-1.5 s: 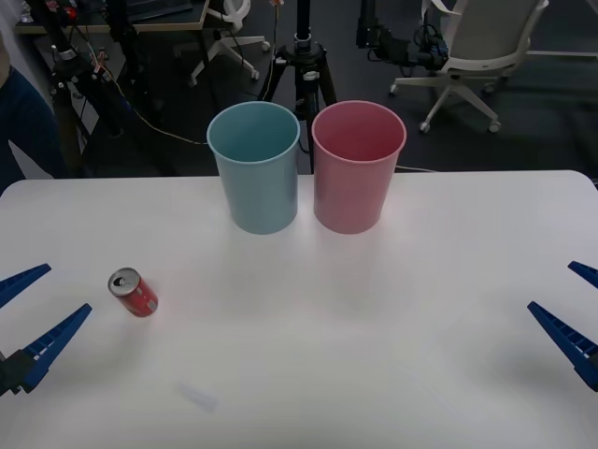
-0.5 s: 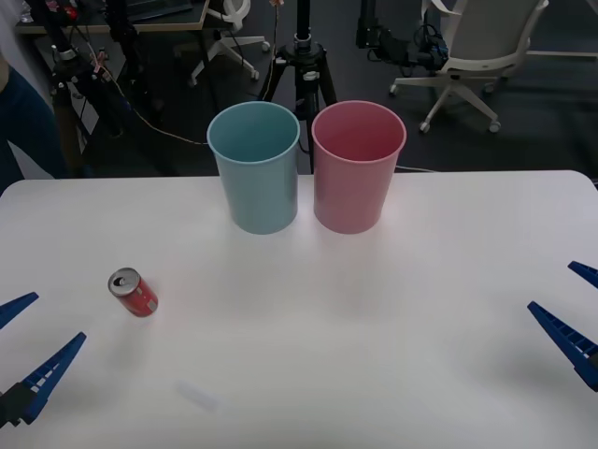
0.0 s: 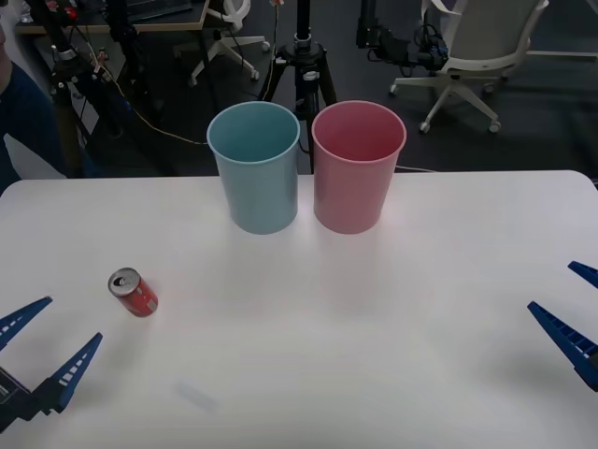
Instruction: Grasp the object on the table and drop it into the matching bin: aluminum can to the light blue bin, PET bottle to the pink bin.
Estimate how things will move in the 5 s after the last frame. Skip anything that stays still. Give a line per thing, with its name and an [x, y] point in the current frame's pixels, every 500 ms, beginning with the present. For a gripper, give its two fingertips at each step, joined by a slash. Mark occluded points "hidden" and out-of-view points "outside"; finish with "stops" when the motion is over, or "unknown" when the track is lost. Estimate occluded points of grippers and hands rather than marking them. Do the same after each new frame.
red aluminum can: [134, 293] [134, 293] [134, 293] [134, 293] [134, 293] [134, 292] [135, 290] [127, 271] [119, 253] [111, 225] [122, 147]
left gripper: [50, 298]/[101, 335] [72, 294]/[120, 327] [93, 289]/[139, 320] [108, 282]/[149, 308] [117, 275]/[154, 294] [127, 269]/[157, 282] [134, 274]/[151, 281] [125, 254]/[145, 261] [117, 234]/[139, 241] [108, 205]/[134, 213] [122, 126]/[147, 135]

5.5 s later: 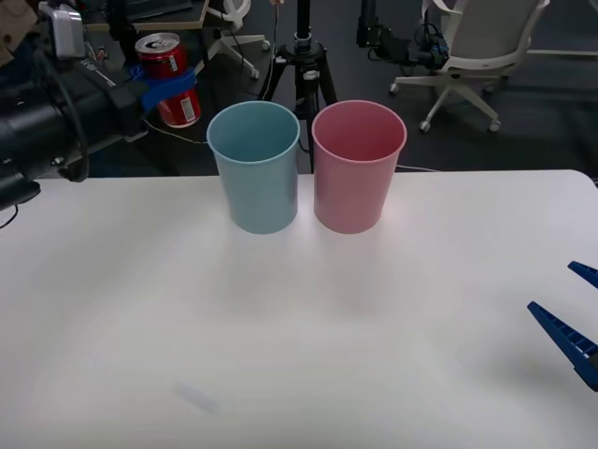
red aluminum can: [169, 81] [214, 69] [237, 67] [243, 78] [250, 172] hidden hidden hidden hidden hidden hidden
left gripper: [170, 62]/[193, 71] [216, 52]/[236, 62] [240, 51]/[258, 60] [244, 55]/[264, 65] [237, 46]/[284, 65] [210, 49]/[257, 71] [183, 52]/[230, 78] [155, 67]/[202, 95] [122, 106]/[173, 134] [90, 145]/[143, 173] [66, 193]/[119, 224]

